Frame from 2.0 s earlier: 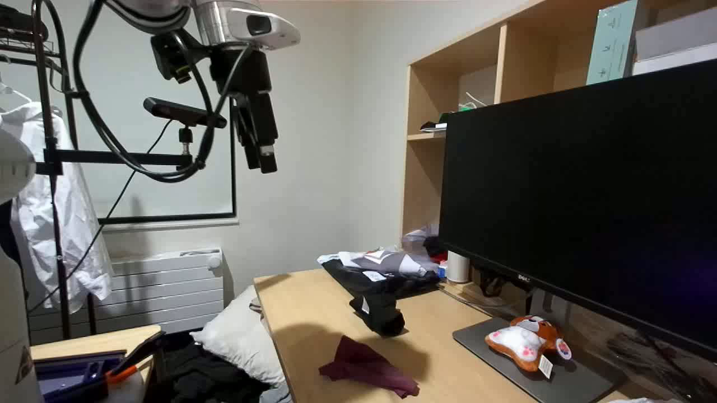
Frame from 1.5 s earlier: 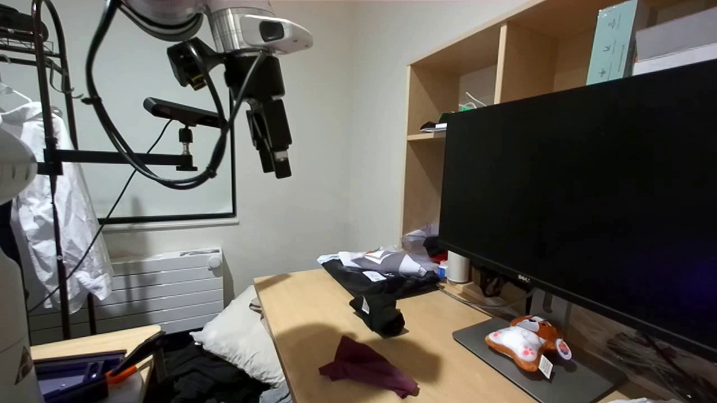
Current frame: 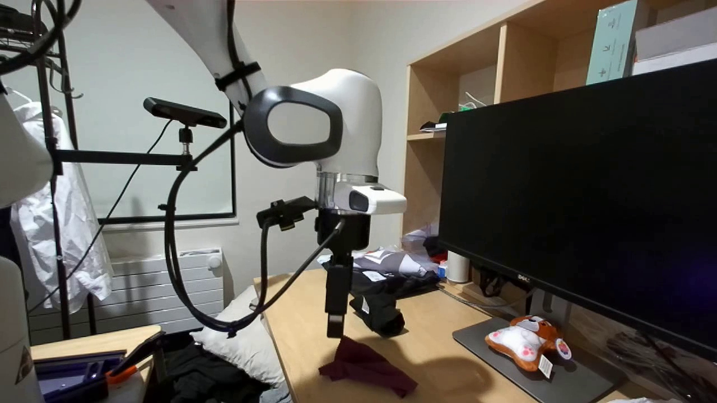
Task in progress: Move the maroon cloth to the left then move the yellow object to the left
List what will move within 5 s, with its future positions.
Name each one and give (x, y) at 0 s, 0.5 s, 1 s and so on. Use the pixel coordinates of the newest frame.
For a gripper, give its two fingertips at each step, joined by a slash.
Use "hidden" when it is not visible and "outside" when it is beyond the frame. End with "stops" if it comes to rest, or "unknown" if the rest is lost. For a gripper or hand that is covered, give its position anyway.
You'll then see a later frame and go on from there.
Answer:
maroon cloth: (366, 366) (366, 366) (366, 366) (366, 366) (366, 366) (368, 367) (373, 366) (352, 349) (331, 332) (319, 322) (331, 325)
gripper: (335, 335)/(340, 307) (337, 346)/(344, 315) (348, 349)/(354, 318) (352, 379)/(356, 346) (360, 388)/(363, 355) (365, 383)/(366, 363) (367, 367)/(367, 364) (356, 344)/(356, 341) (337, 319)/(336, 317) (310, 323)/(310, 321) (327, 319)/(328, 316)

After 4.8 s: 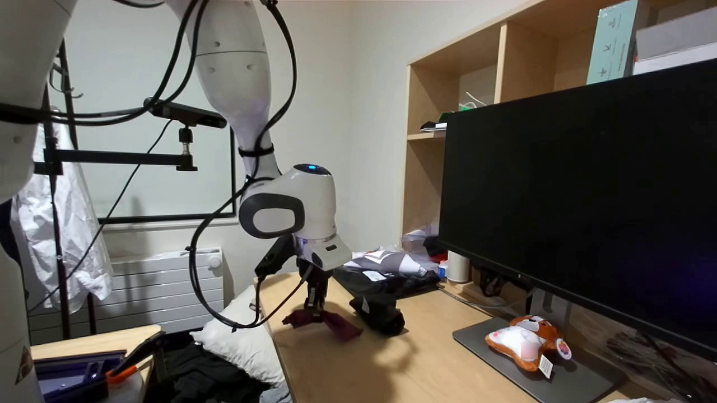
maroon cloth: (323, 322) (343, 329) (347, 333) stops
gripper: (318, 321)/(318, 319) (336, 323)/(338, 321) (337, 330)/(342, 325) (332, 329)/(352, 314) (327, 305)/(354, 285) (318, 279)/(342, 261) (323, 276)/(340, 259) (351, 280)/(353, 262) (351, 283)/(352, 265) (390, 303)/(377, 282) (419, 315)/(401, 285)

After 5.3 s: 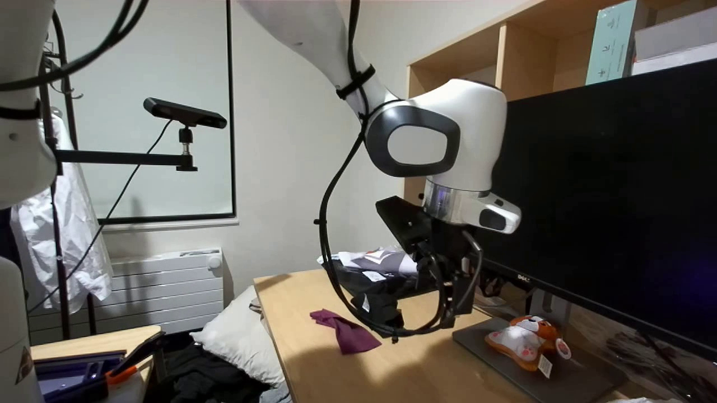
gripper: (445, 326)/(422, 292) (450, 334)/(427, 298) (460, 341)/(434, 304) outside/(479, 350) outside/(484, 376) outside/(505, 365) outside outside outside outside outside

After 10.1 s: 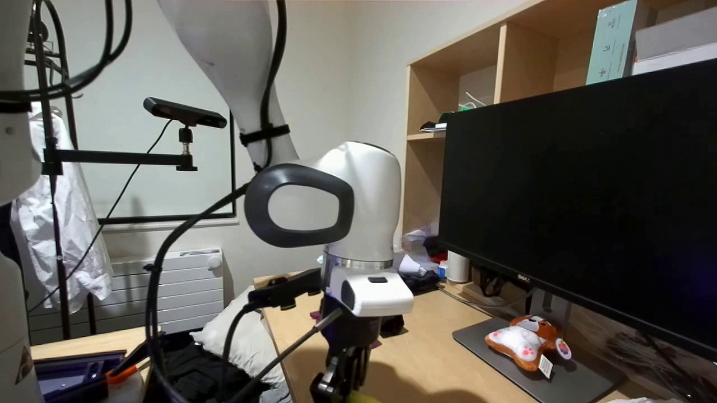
yellow packet: (352, 402) hidden (317, 400) (306, 374) (296, 348) (292, 340) (292, 343) (295, 344) (297, 338) (299, 329) (303, 332)
gripper: outside outside outside (293, 362)/(297, 356) (292, 360)/(296, 355) (287, 340)/(293, 336) (285, 356)/(292, 352) (288, 352)/(295, 350) (291, 349)/(298, 348) (288, 335)/(301, 336) (297, 325)/(327, 323)

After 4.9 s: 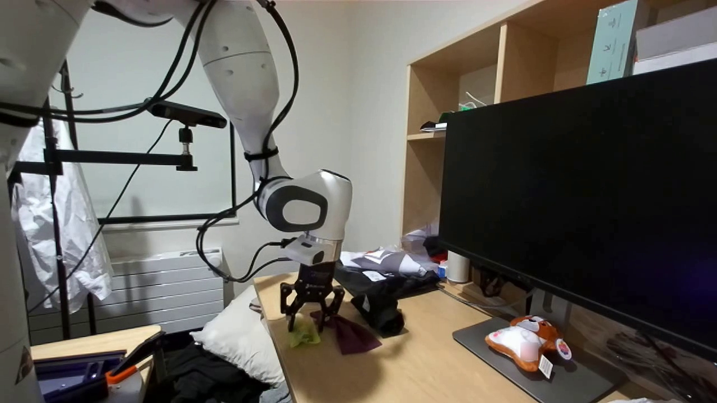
gripper: (291, 330)/(318, 330) (317, 301)/(351, 291) (327, 278)/(359, 262) (375, 294)/(417, 271) (360, 302)/(401, 279) (331, 300)/(364, 281) (326, 297)/(357, 280) (341, 303)/(356, 286) (388, 301)/(376, 289) (374, 305)/(366, 291) (340, 314)/(333, 292)

